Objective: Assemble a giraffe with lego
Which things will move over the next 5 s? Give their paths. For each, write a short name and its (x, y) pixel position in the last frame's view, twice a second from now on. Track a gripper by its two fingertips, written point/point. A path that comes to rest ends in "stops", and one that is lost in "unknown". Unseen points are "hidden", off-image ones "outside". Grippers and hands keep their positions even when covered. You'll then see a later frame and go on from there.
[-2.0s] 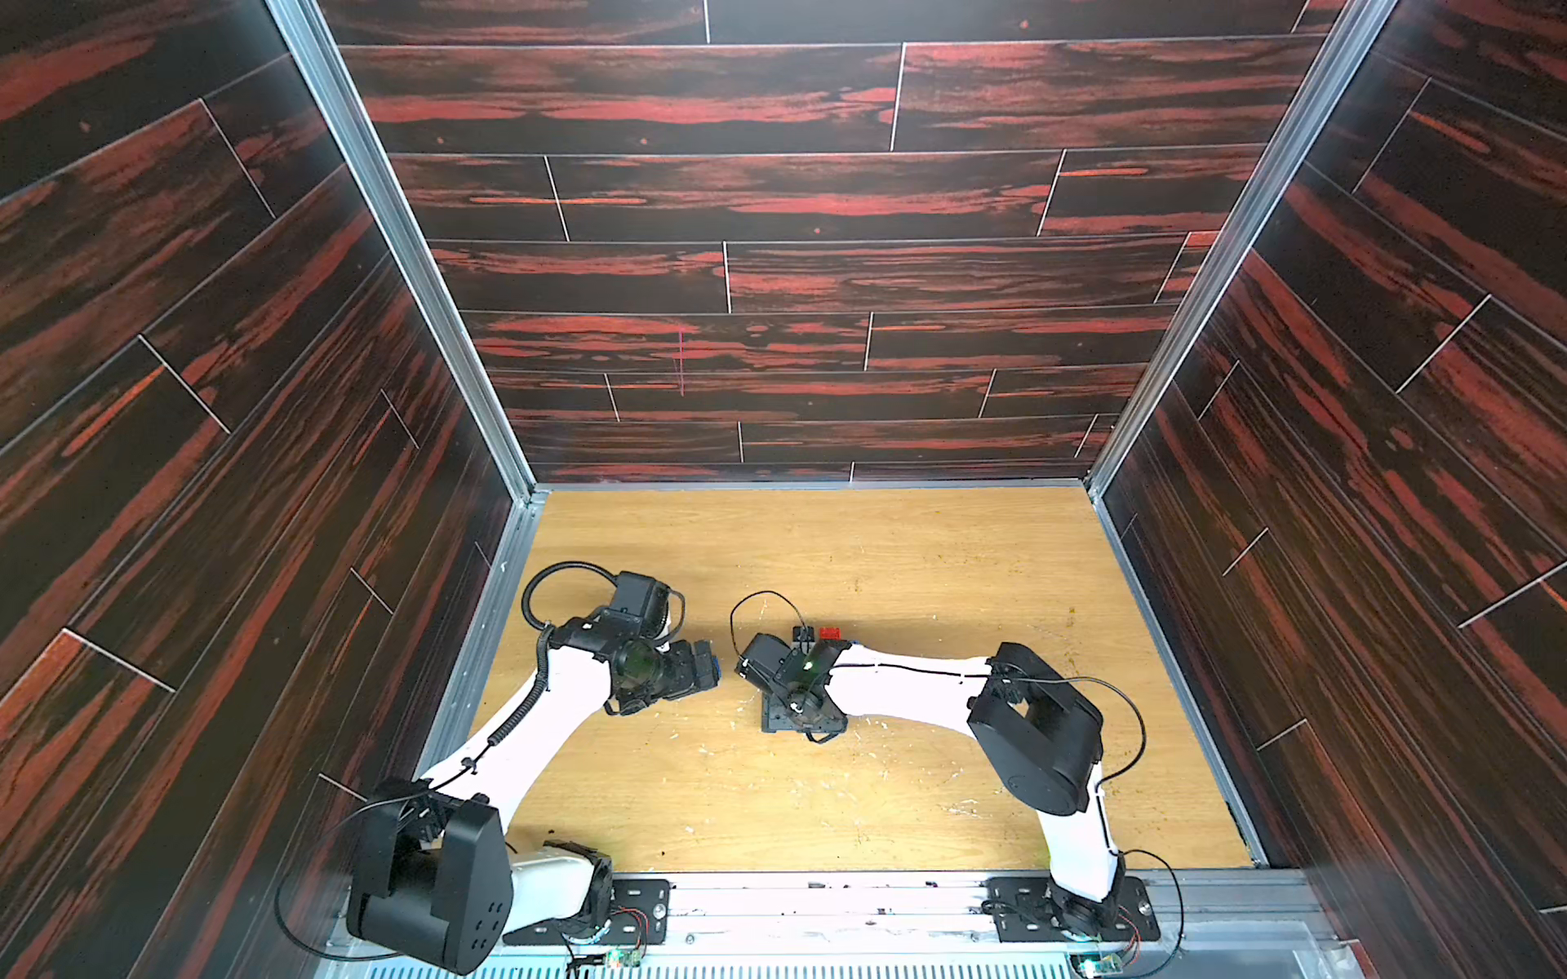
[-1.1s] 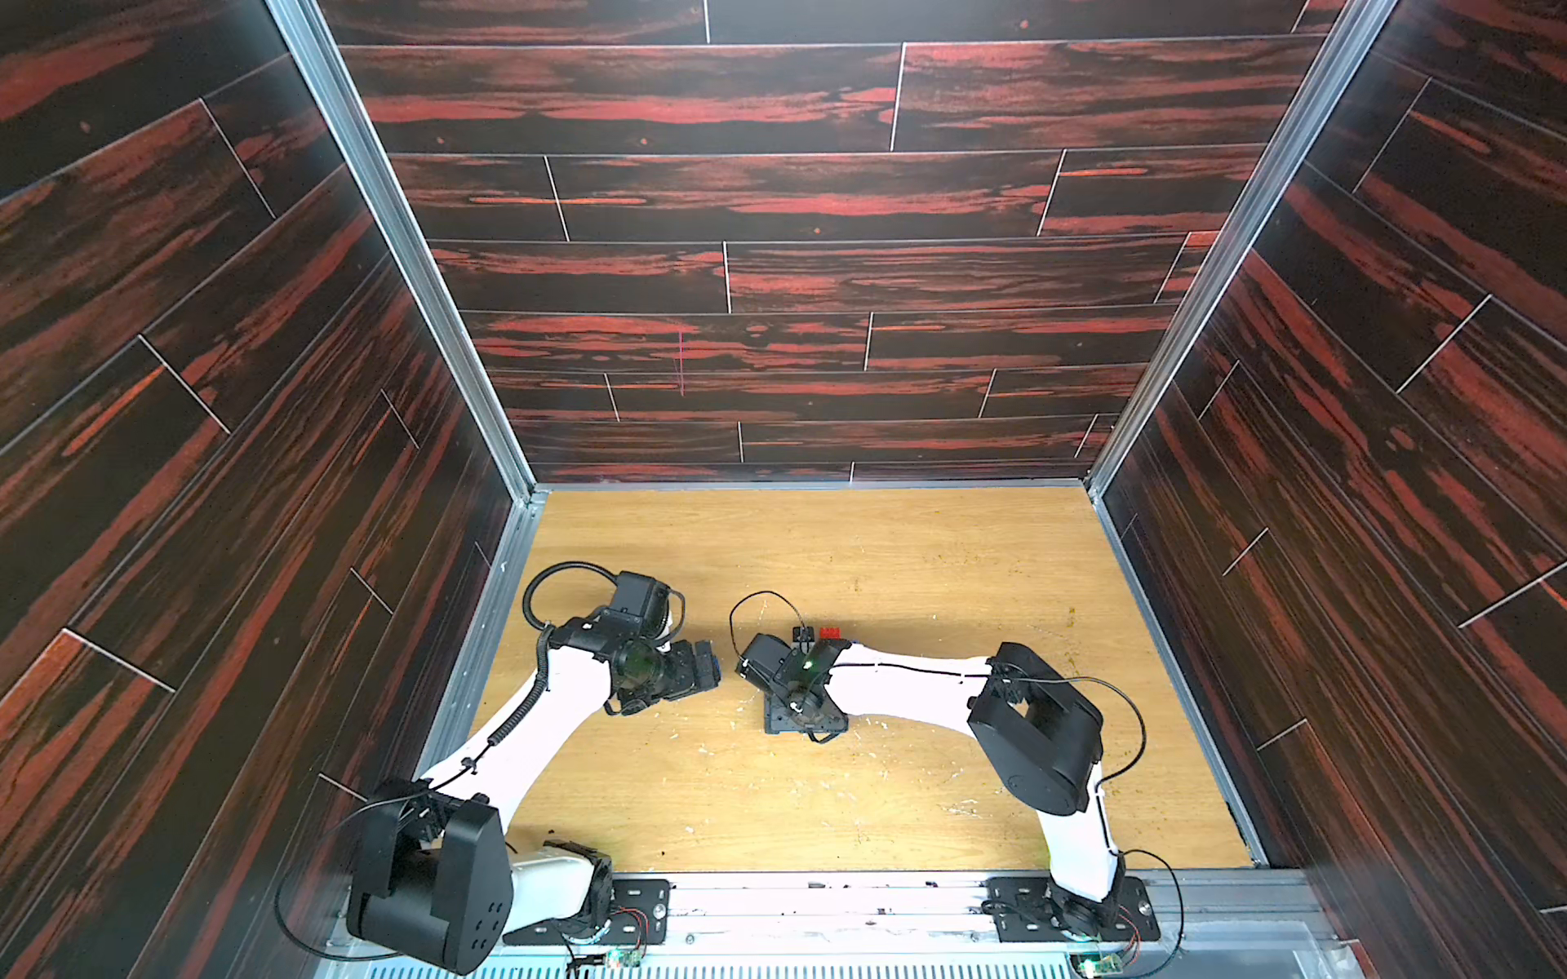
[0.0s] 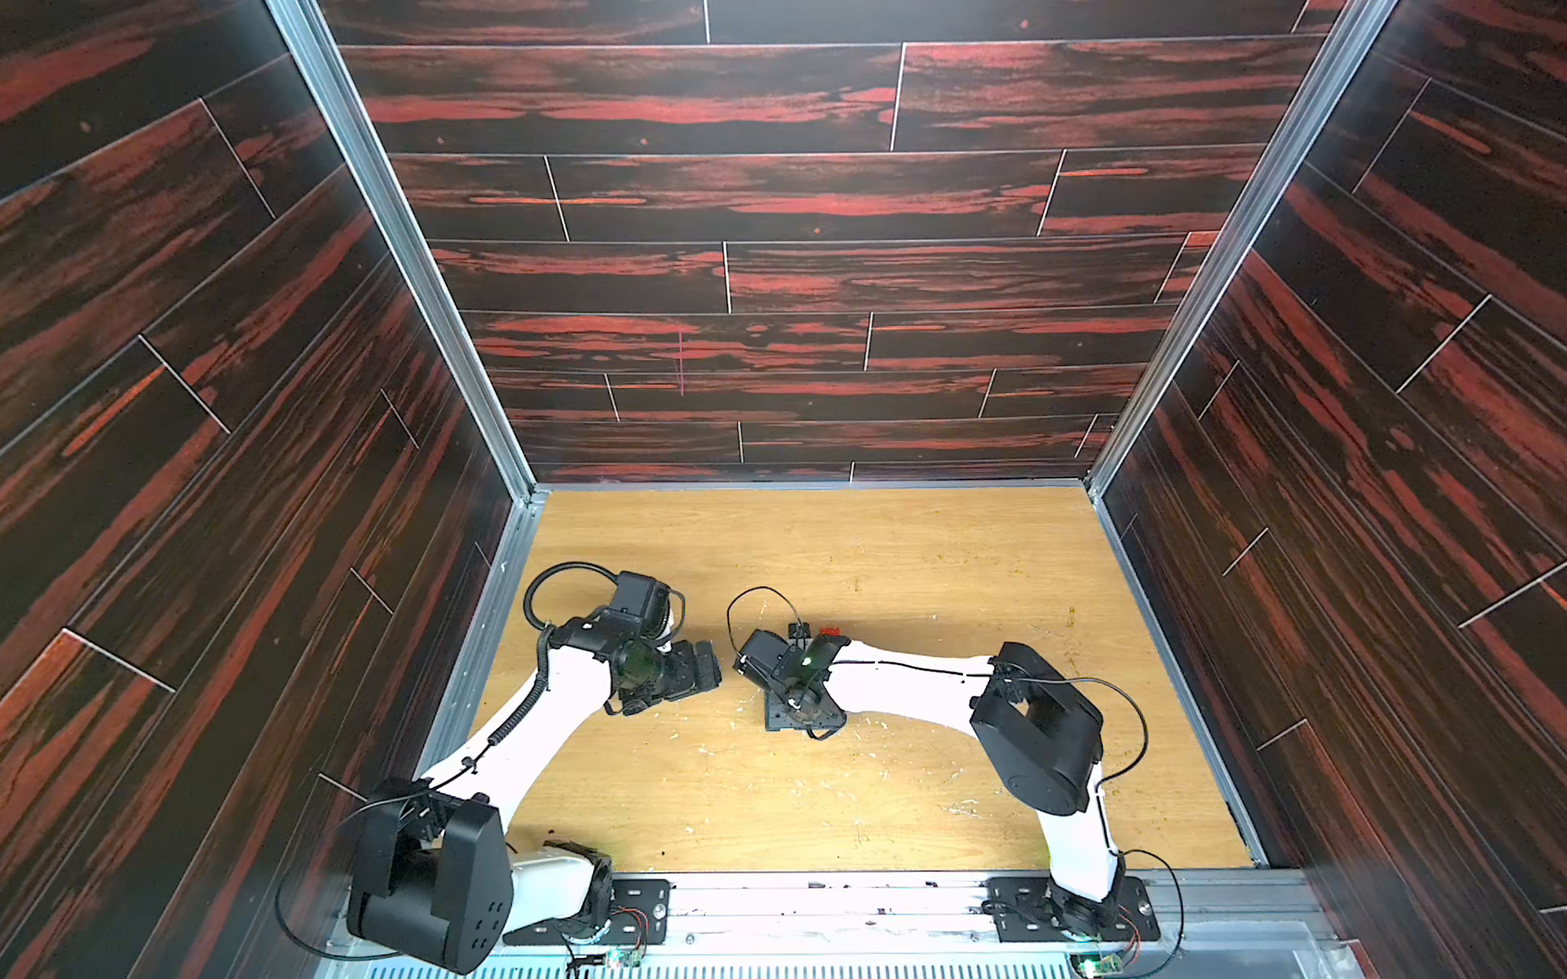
robot's right gripper: (780, 714)/(819, 712) (781, 713)/(820, 711) (764, 665)/(805, 663) (796, 618)/(836, 618) (802, 613)/(841, 613) (797, 625)/(836, 624) (798, 628)/(837, 628) stops

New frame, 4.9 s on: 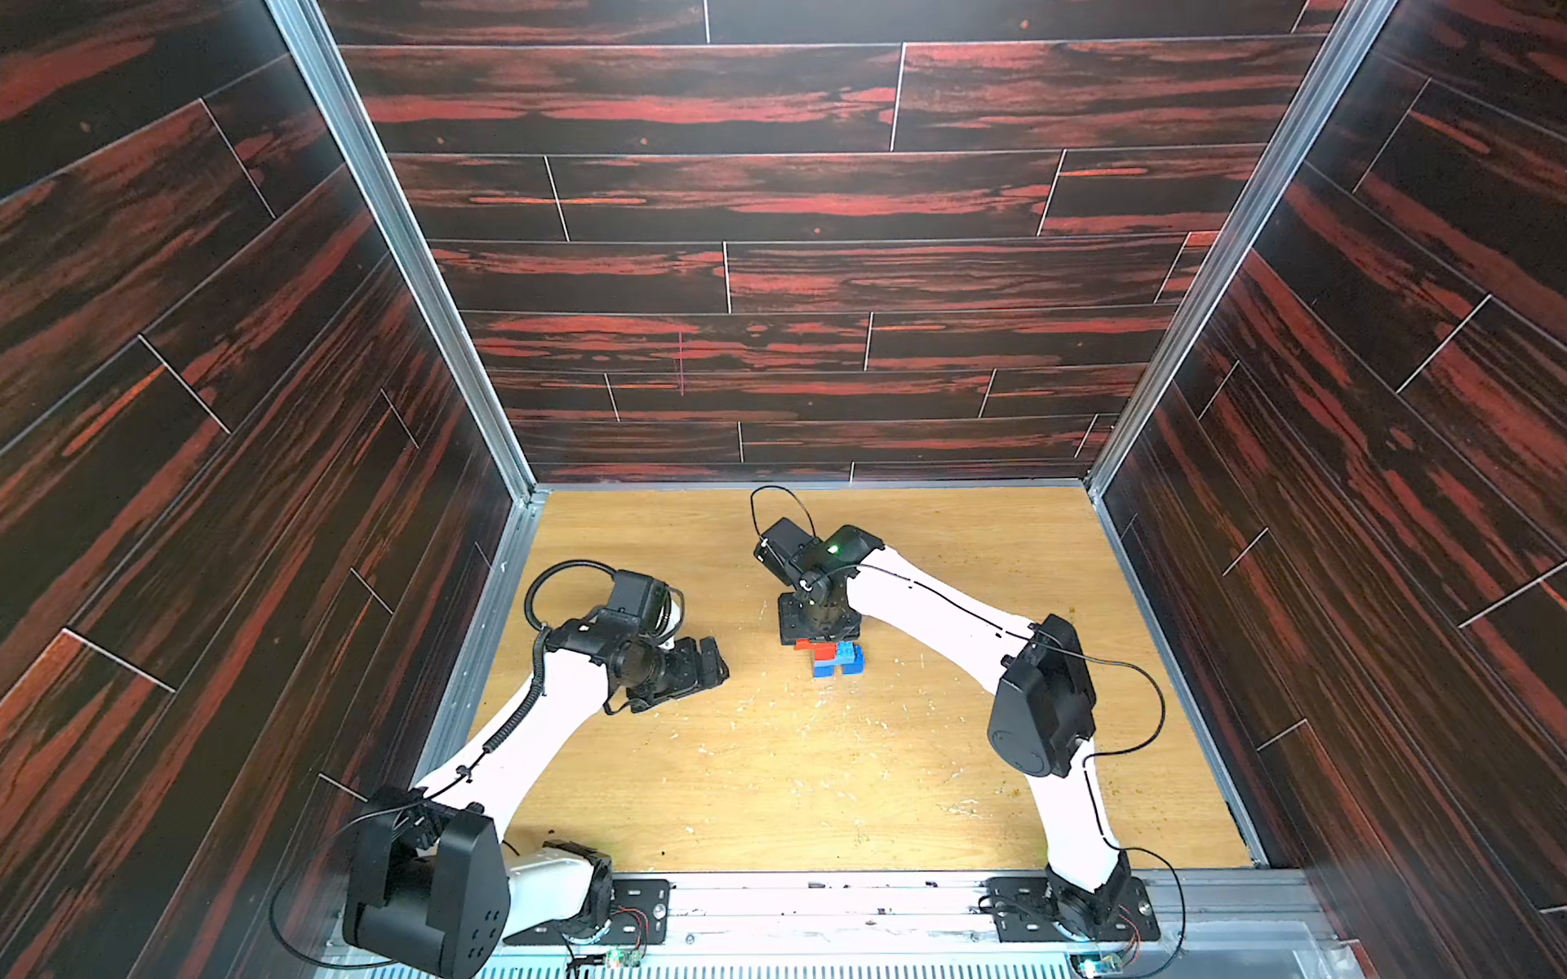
robot's left gripper: (673, 692)/(727, 674) (673, 692)/(727, 674) (673, 692)/(727, 674) (673, 692)/(727, 674) (673, 692)/(727, 674) (673, 692)/(726, 674) (666, 692)/(721, 673) (603, 686)/(659, 653) (570, 696)/(622, 654) (582, 697)/(631, 655) (586, 695)/(634, 653)
robot's right gripper: (793, 637)/(831, 634) (791, 639)/(830, 635) (793, 639)/(832, 635) (794, 639)/(832, 634) (796, 638)/(835, 632) (794, 644)/(842, 637) (787, 626)/(848, 616) (712, 641)/(766, 619) (691, 667)/(740, 646) (691, 667)/(723, 652) (699, 668)/(726, 655)

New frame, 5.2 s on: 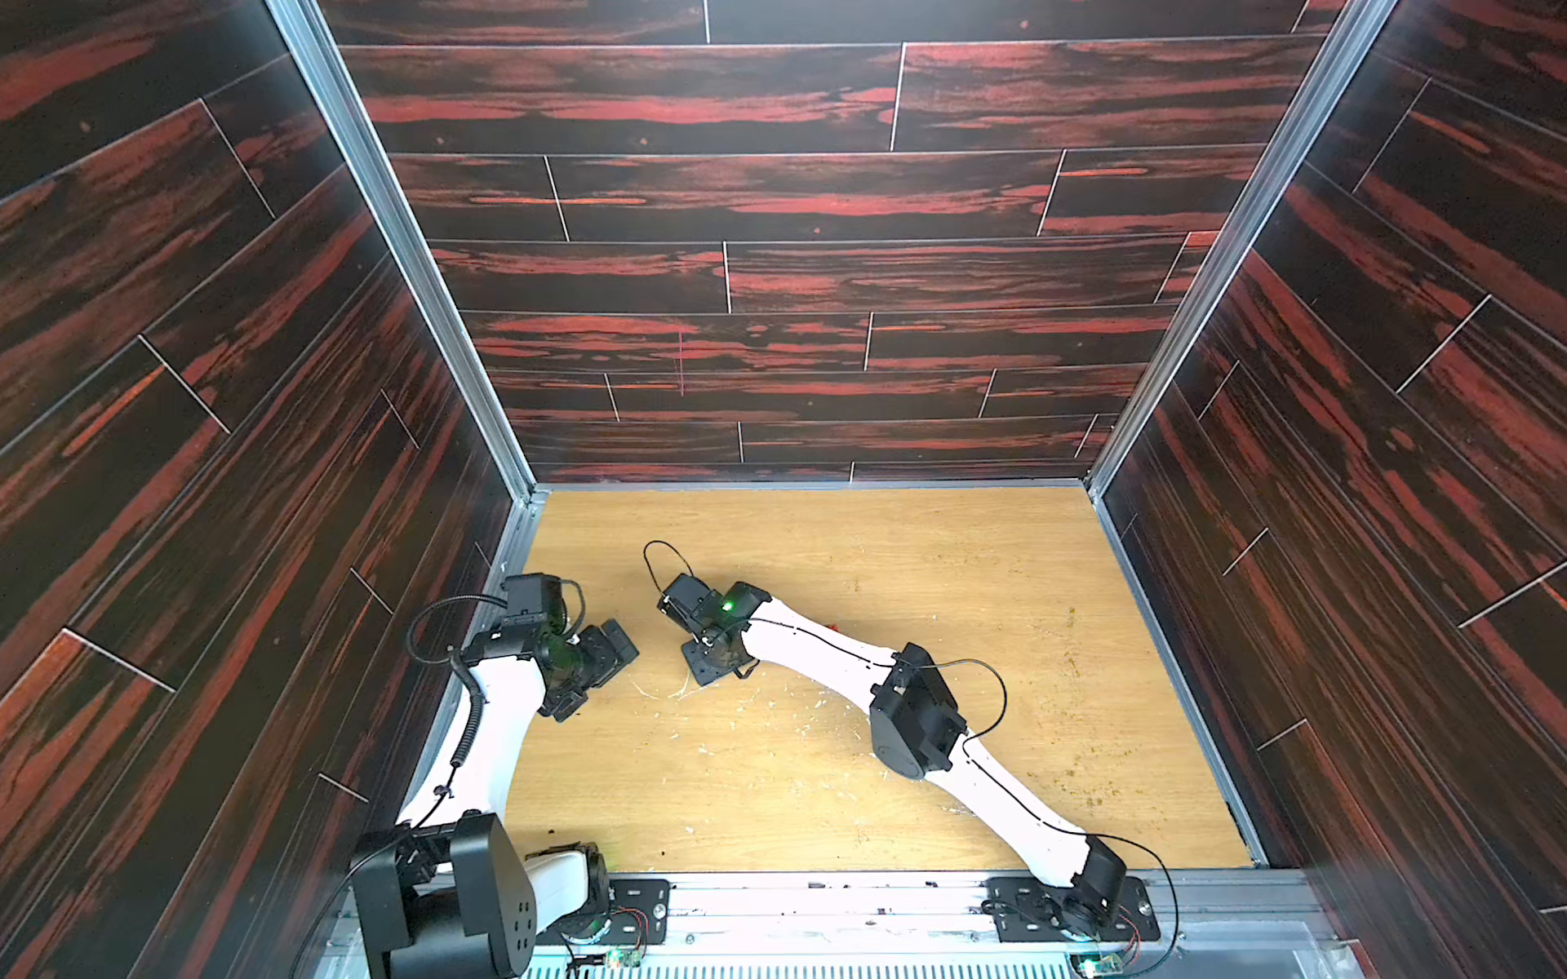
robot's left gripper: (587, 694)/(635, 652) (590, 691)/(636, 651) (615, 693)/(662, 658) (654, 696)/(703, 672) (691, 672)/(736, 654) stops
robot's right gripper: (702, 669)/(727, 657) (711, 670)/(729, 660) (715, 638)/(733, 630) (763, 622)/(782, 615) (809, 623)/(828, 619) (814, 621)/(833, 617) (816, 630)/(835, 626) (817, 631)/(836, 627) (817, 632)/(836, 628) (818, 633)/(836, 629) (815, 635)/(850, 627)

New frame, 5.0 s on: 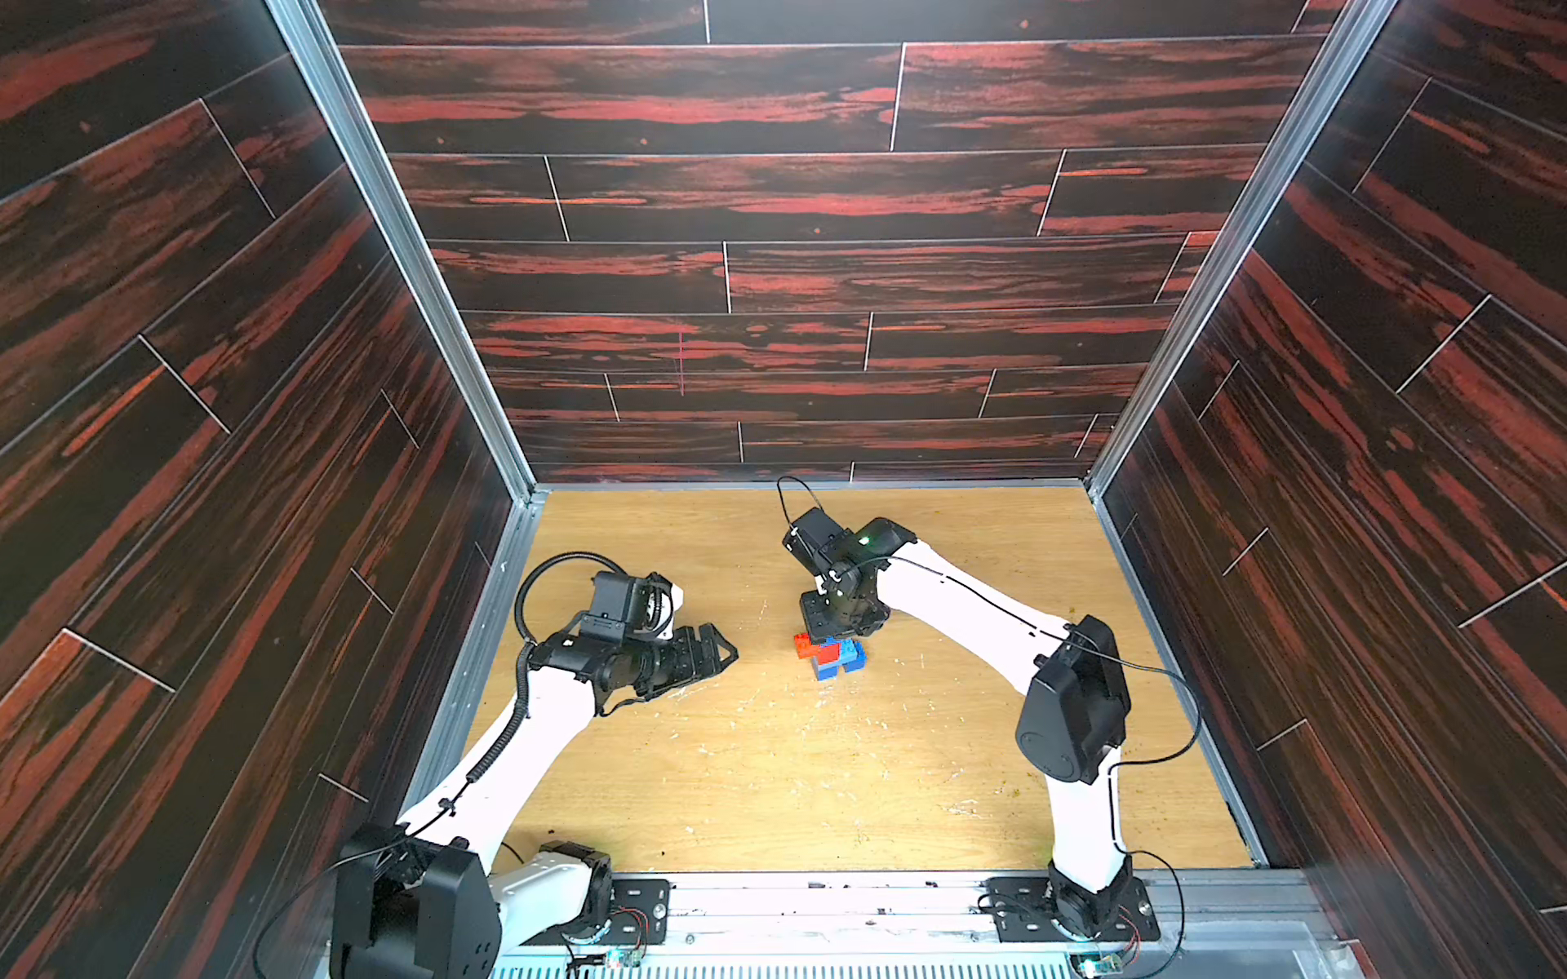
robot's right gripper: (815, 635)/(850, 627) (810, 633)/(851, 622) (824, 613)/(840, 609) (827, 616)/(827, 616) (826, 628)/(826, 627) (825, 623)/(826, 623) (804, 612)/(850, 599) (835, 676)/(874, 661) (826, 677)/(858, 662) (812, 665)/(843, 651) (809, 660)/(838, 646)

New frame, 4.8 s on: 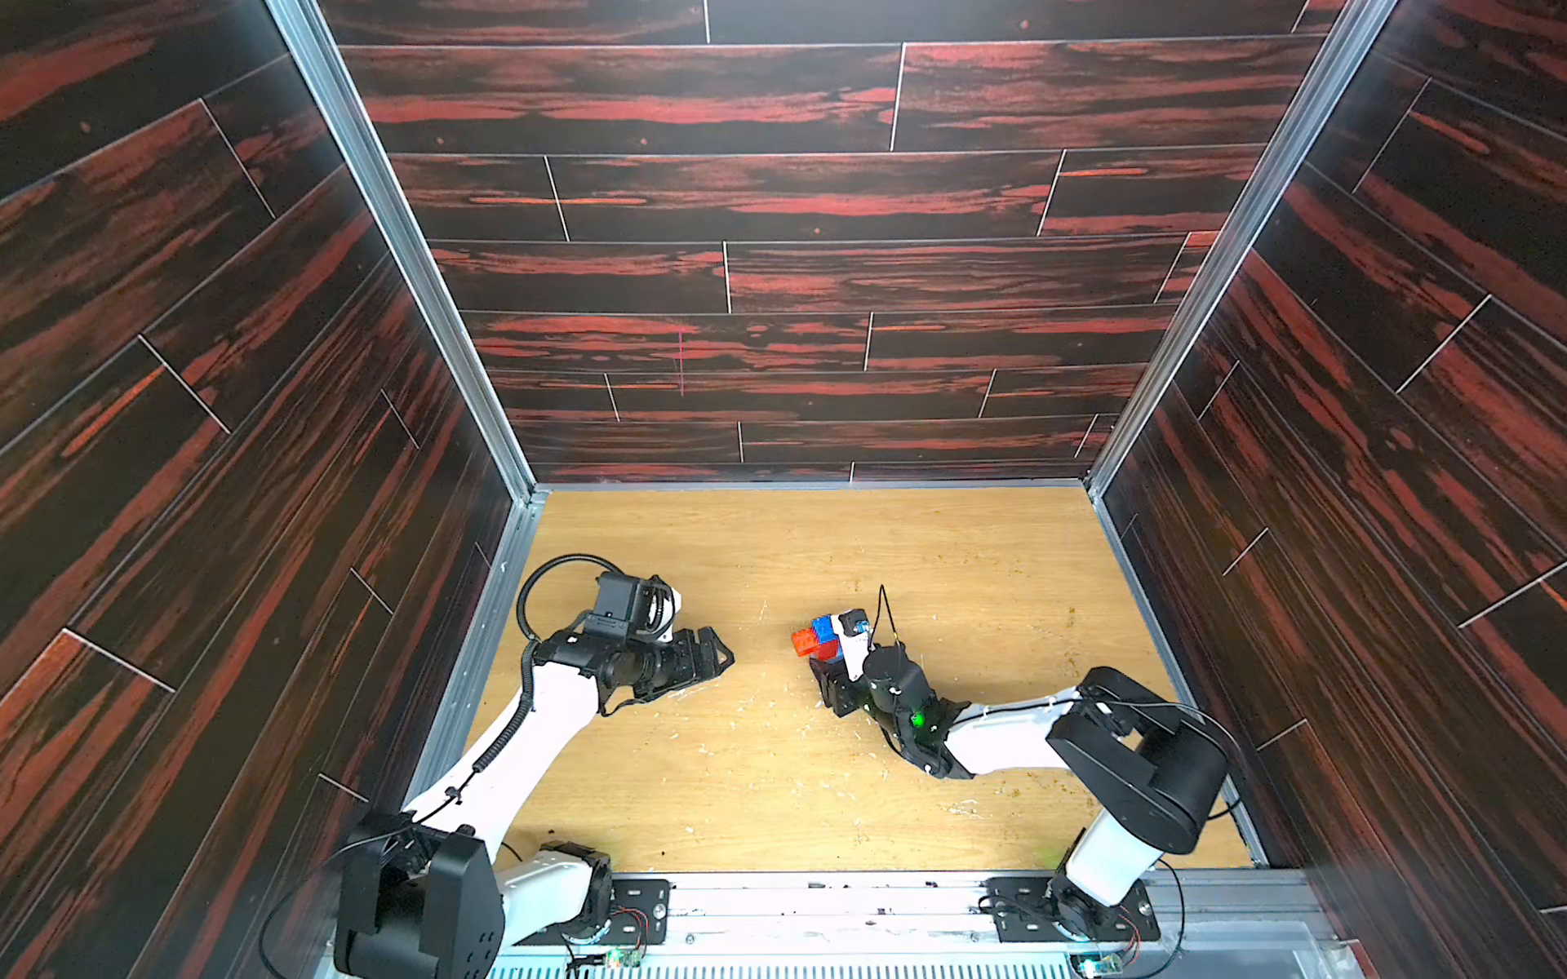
blue and red lego giraffe body: (832, 653) (832, 653) (837, 651) (837, 640) (843, 638) (875, 686) stops
orange-red lego brick: (810, 639) (810, 639) (814, 635) (814, 620) (810, 592) hidden (847, 654) stops
small blue lego brick: (823, 627) (823, 627) (825, 620) (824, 604) (820, 573) hidden hidden hidden hidden hidden hidden
robot's right gripper: (810, 662)/(839, 648) (808, 655)/(840, 640) (813, 648)/(832, 639) (815, 632)/(832, 624) (823, 623)/(841, 617) (847, 667)/(867, 664) (851, 675)/(870, 675) (848, 679)/(867, 679) (847, 680)/(866, 679) (847, 679)/(870, 678) (835, 658)/(879, 655)

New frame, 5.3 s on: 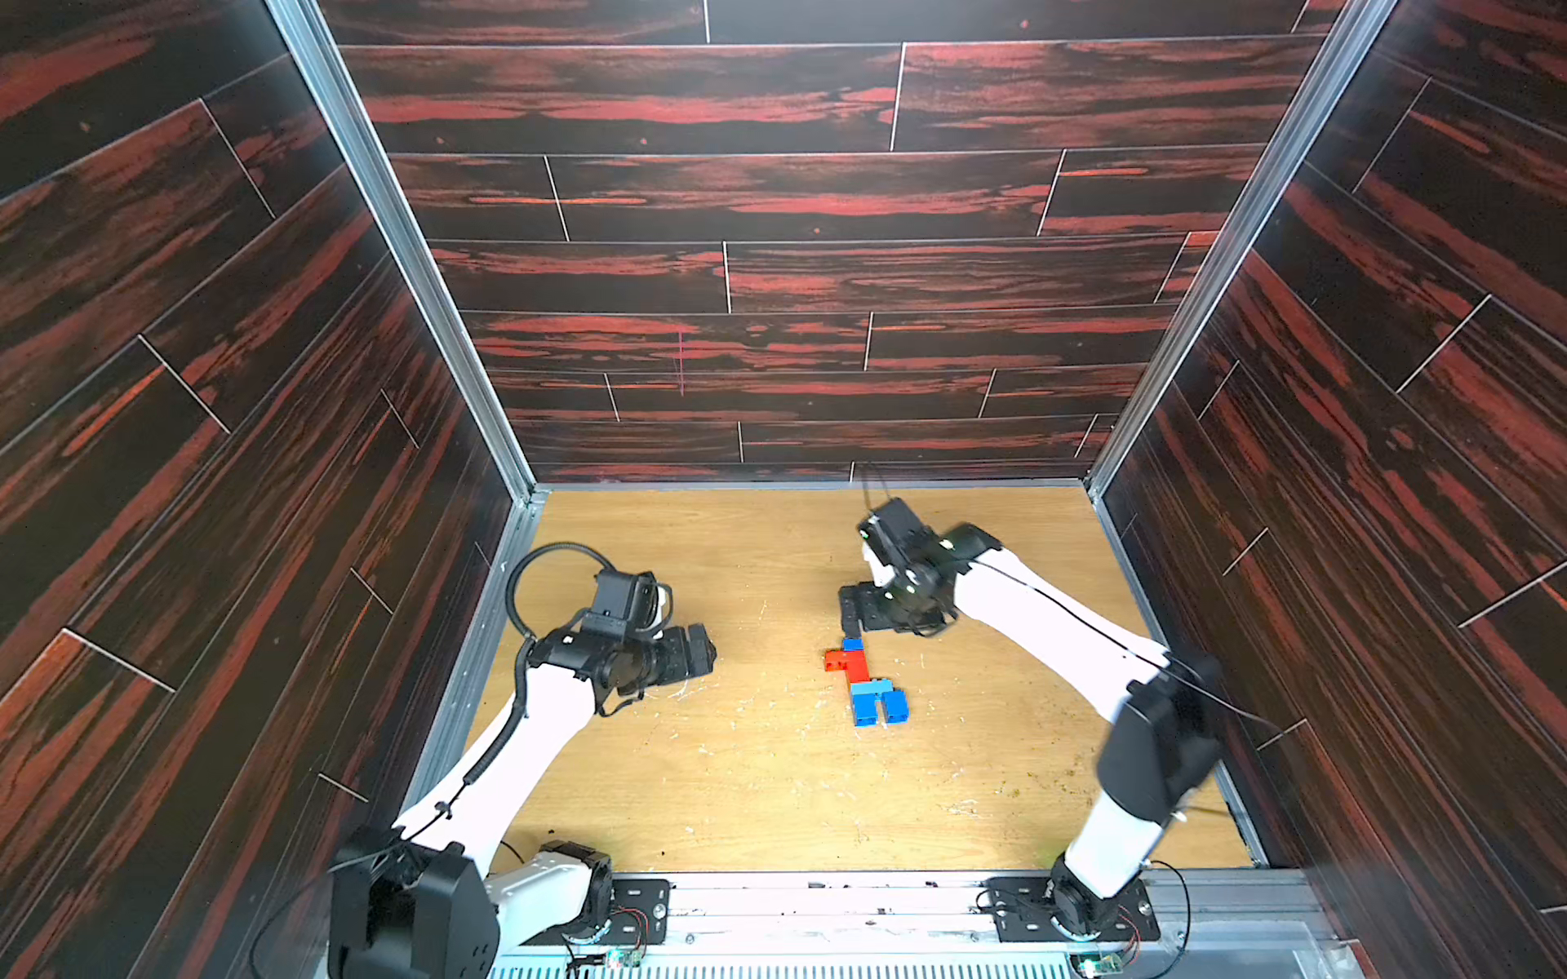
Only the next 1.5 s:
robot's left gripper: (657, 668)/(714, 653) (587, 619)/(651, 607) (563, 632)/(624, 620) (569, 627)/(628, 614)
robot's right gripper: (845, 625)/(901, 621) (966, 595)/(1026, 606) (1023, 607)/(1086, 619) (1013, 609)/(1075, 617)

